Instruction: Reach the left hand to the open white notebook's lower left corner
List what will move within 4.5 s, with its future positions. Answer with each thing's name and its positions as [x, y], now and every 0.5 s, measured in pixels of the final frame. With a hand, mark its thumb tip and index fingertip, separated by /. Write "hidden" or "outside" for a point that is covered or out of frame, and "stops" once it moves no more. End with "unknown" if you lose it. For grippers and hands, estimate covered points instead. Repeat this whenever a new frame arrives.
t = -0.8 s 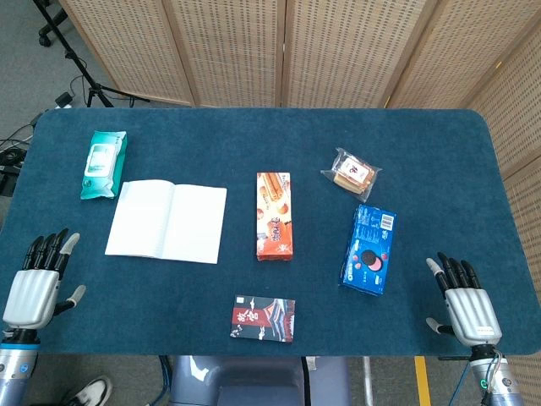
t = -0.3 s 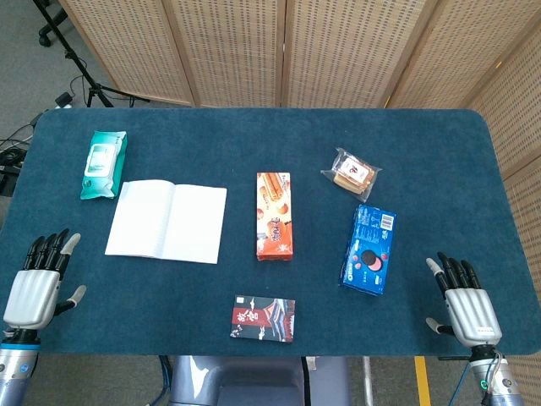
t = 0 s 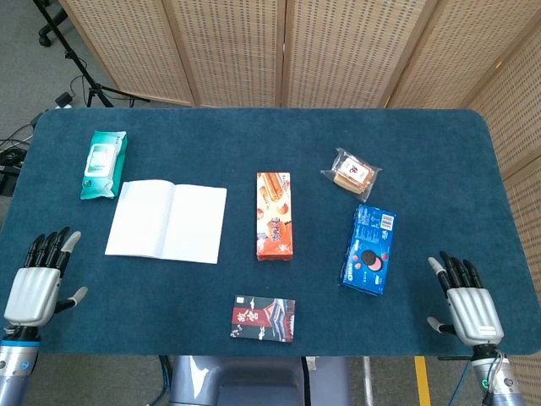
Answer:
white notebook: [167, 222] [167, 222] [167, 222] [167, 222] [167, 222] [167, 222] [167, 222] [171, 216] [181, 212] [200, 215]
left robot hand: [85, 288]/[79, 233] [88, 273]/[87, 217] [105, 264]/[113, 209] [121, 260]/[133, 207] [129, 259]/[142, 207] [129, 259]/[143, 207] [131, 258]/[143, 208] [136, 251]/[150, 205] [145, 244]/[160, 202] [160, 241]/[171, 198]

